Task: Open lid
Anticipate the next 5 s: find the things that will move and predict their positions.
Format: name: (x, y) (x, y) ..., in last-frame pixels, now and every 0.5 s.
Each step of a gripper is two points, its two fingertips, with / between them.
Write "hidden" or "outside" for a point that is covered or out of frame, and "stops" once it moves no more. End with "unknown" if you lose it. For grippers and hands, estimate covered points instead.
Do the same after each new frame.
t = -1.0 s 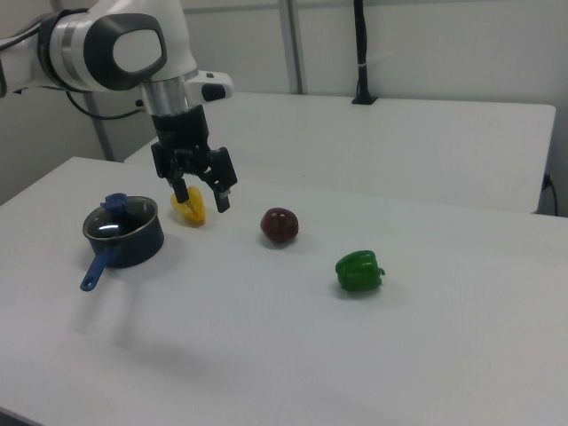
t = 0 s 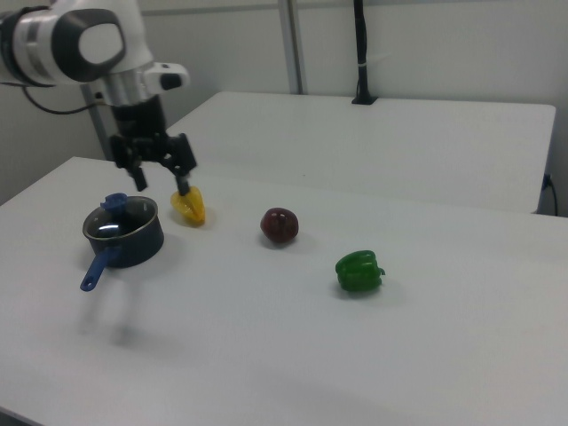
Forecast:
glass lid with blue knob: (120, 217) (120, 217) (120, 217) (120, 217) (120, 217) (120, 216) (120, 214) (120, 211) (130, 215) (182, 243) (234, 270)
gripper: (185, 193)/(146, 189) (126, 179)/(86, 178) (128, 195)/(91, 194) (124, 204)/(89, 201) (131, 202)/(97, 201) (126, 202)/(100, 201) (126, 203)/(104, 202) (125, 201)/(104, 200) (131, 193)/(110, 191) (190, 198)/(171, 193) (242, 256)/(223, 249)

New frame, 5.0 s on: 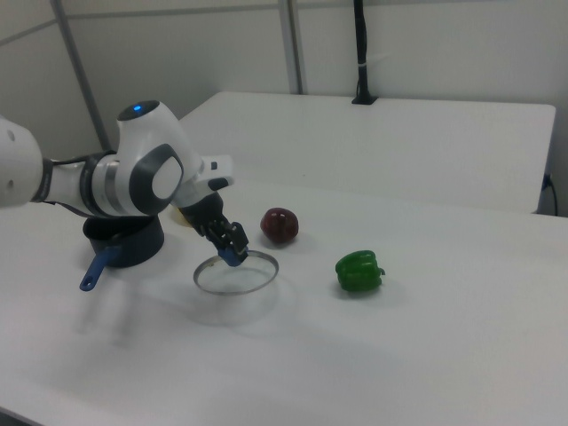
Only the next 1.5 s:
glass lid with blue knob: (236, 272) (244, 278) (252, 284) (260, 290)
gripper: (243, 257)/(225, 250) (263, 272)/(244, 264) (272, 277)/(244, 265) (265, 241)/(235, 231)

